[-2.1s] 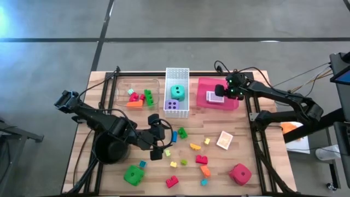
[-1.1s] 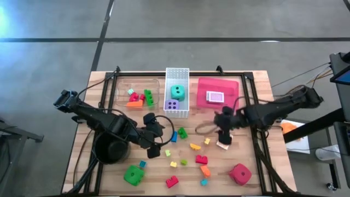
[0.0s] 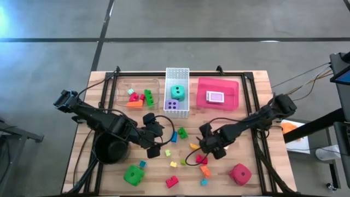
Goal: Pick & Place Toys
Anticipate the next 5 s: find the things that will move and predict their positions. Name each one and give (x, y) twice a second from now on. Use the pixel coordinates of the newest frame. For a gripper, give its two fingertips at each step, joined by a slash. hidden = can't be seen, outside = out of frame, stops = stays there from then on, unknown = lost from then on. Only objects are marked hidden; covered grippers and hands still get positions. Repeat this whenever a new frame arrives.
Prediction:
robot's right gripper: (207, 146)/(204, 139) (207, 149)/(203, 141) (205, 149)/(202, 143) (203, 146)/(203, 146) (203, 146)/(203, 145) (204, 145)/(204, 144) (205, 148)/(202, 141) (199, 146)/(199, 137) stops

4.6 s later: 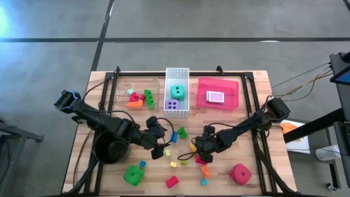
small yellow block: hidden hidden (201, 139) (198, 136) (192, 130) (186, 127) (182, 127) (183, 124) (182, 123) (172, 113) hidden
robot's left gripper: (167, 131)/(170, 145) (168, 131)/(171, 144) (174, 128)/(178, 141) (182, 123)/(187, 135) (186, 122)/(191, 133) (186, 121)/(191, 132) (186, 121)/(191, 131) (188, 124)/(189, 127) (187, 124)/(188, 127) (174, 113)/(176, 116) (160, 96)/(162, 98)
robot's right gripper: (200, 147)/(201, 141) (200, 145)/(201, 141) (201, 142)/(201, 138) (197, 135)/(198, 130) (192, 130)/(194, 126) (184, 130)/(185, 125) (183, 130)/(184, 125) (183, 129)/(184, 124) (182, 133)/(187, 120) (188, 136)/(193, 123) (197, 151)/(197, 141)

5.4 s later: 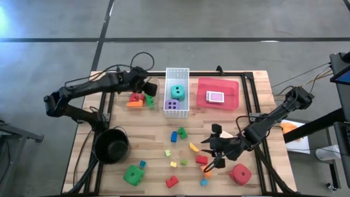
small red block: (142, 97) (142, 97) (142, 97) (143, 99) (143, 99) (143, 100) hidden (148, 102) (148, 102) hidden (148, 102)
robot's left gripper: (149, 87)/(152, 88) (140, 93)/(143, 93) (138, 96)/(140, 96) (137, 97)/(140, 97) (136, 97)/(140, 98) (134, 97)/(142, 99) (136, 101)/(147, 104) (139, 96)/(150, 100) (145, 108)/(155, 116) (157, 116)/(162, 128) (157, 119)/(163, 130)
robot's right gripper: (201, 150)/(201, 143) (203, 147)/(203, 144) (203, 146)/(203, 145) (203, 146)/(203, 145) (203, 146)/(203, 145) (203, 146)/(203, 145) (203, 146)/(203, 145) (203, 146)/(203, 145) (198, 146)/(198, 141) (196, 148)/(199, 138) (193, 152)/(196, 142)

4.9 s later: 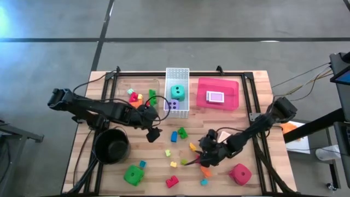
long yellow-orange block: (194, 147) (194, 147) (194, 146) (195, 145) (194, 145) (191, 144) (186, 139) (182, 132) (182, 129) (180, 128) (173, 119)
robot's left gripper: (156, 118)/(162, 130) (158, 121)/(164, 132) (162, 120)/(167, 132) (163, 121)/(168, 132) (164, 121)/(169, 133) (173, 126)/(176, 137) (179, 127)/(182, 135) (181, 128)/(184, 135) (182, 128)/(185, 134) (182, 128)/(185, 132) (183, 128)/(184, 131)
robot's right gripper: (195, 151)/(198, 141) (191, 152)/(195, 142) (192, 149)/(196, 141) (194, 147)/(196, 142) (194, 146)/(195, 143) (190, 149)/(191, 145) (186, 139)/(187, 135) (184, 134)/(184, 131) (182, 130)/(183, 127) stops

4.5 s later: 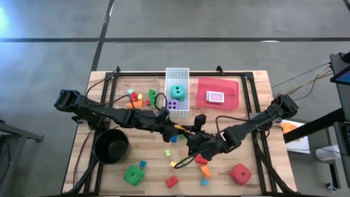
long yellow-orange block: (180, 128) (173, 119) (165, 109) (155, 101) (135, 94) hidden hidden hidden hidden (144, 100) (144, 100)
robot's left gripper: (182, 128)/(185, 132) (183, 128)/(184, 131) (178, 125)/(180, 128) (155, 96)/(158, 98) (141, 88)/(145, 89) (141, 94)/(145, 96) (142, 99)/(145, 101) (142, 99)/(146, 101) (141, 99)/(148, 103) (140, 99)/(151, 103) (141, 96)/(151, 101)
robot's right gripper: (181, 130)/(182, 127) (181, 130)/(182, 125) (181, 133)/(184, 122) (186, 141)/(190, 130) (191, 155)/(195, 144) stops

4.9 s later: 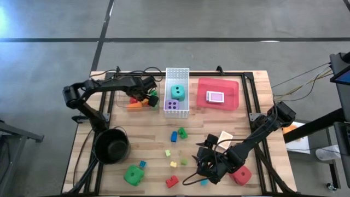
orange block: hidden hidden hidden (205, 171) hidden hidden hidden (199, 155) (194, 152) (190, 151) (187, 150)
robot's left gripper: (140, 98)/(151, 103) (150, 99)/(159, 107) (163, 114)/(169, 125) (165, 117)/(171, 129) (165, 118)/(171, 129) (165, 118)/(171, 129) (165, 118)/(171, 130) (179, 129)/(180, 141) (181, 142)/(174, 159) (184, 140)/(179, 157) (187, 140)/(182, 157)
robot's right gripper: (193, 155)/(196, 145) (196, 162)/(199, 151) (203, 170)/(207, 160) (205, 176)/(212, 169) (203, 178)/(210, 170) (205, 175)/(209, 170) (206, 173)/(208, 170) (201, 162)/(203, 157) (194, 154)/(195, 148) (188, 154)/(189, 149) (186, 153)/(186, 148)

